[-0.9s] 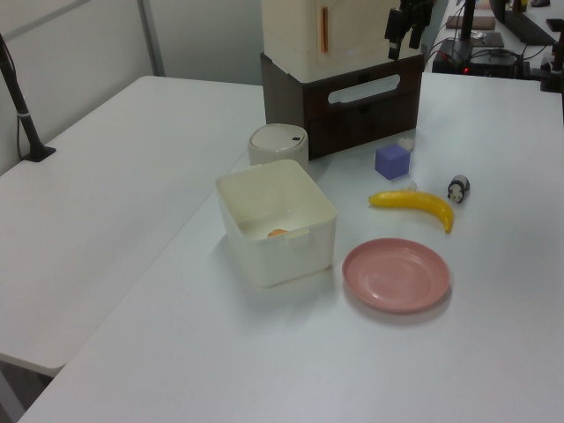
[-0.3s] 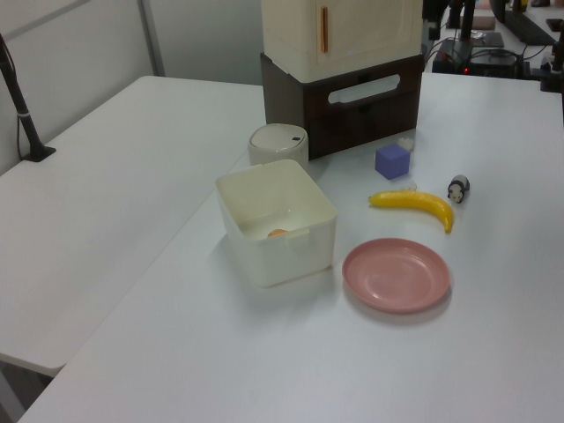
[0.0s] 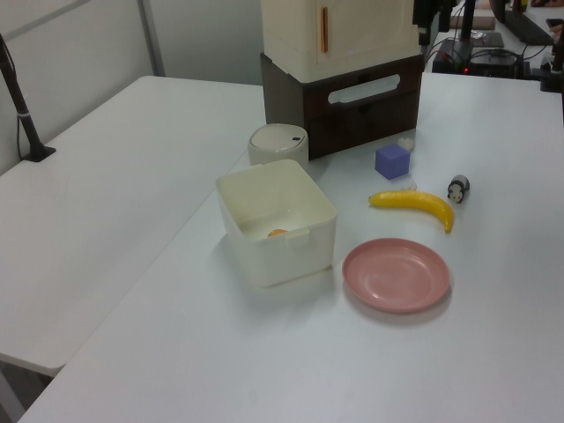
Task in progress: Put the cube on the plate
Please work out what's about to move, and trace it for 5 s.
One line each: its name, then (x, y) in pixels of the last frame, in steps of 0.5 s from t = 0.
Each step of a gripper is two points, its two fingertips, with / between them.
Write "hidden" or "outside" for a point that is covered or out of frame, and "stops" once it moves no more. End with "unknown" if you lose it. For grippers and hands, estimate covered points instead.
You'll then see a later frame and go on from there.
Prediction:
gripper: (445, 32)/(426, 45) (444, 32)/(429, 45) (440, 31)/(428, 47) (437, 29)/(426, 45) (438, 34)/(427, 50) (438, 34)/(427, 50) (439, 33)/(428, 49) (433, 55)/(421, 71) (421, 98)/(389, 110) (409, 142)/(374, 153) (413, 140)/(379, 153)

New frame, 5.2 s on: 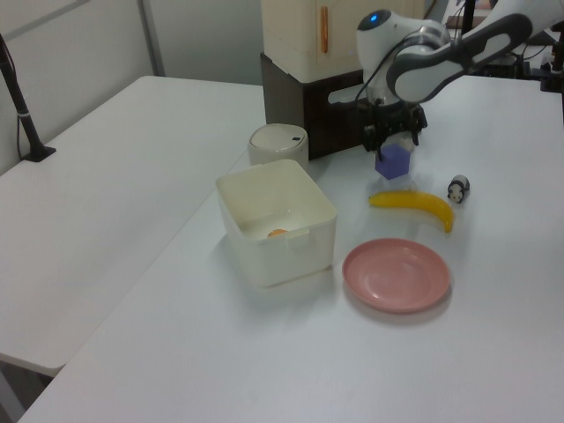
purple cube: (392, 162) (392, 162) (394, 159) (401, 135) (401, 170) (421, 231) (412, 253) (403, 259) (399, 260) stops
gripper: (415, 143)/(382, 157) (417, 154)/(385, 169) (411, 157)/(391, 166) (417, 131)/(399, 143) (416, 159)/(402, 176) (437, 218)/(424, 240) (427, 247)/(410, 267) (419, 245)/(397, 266) (423, 214)/(392, 244) (436, 88)/(408, 111) (443, 36)/(428, 51)

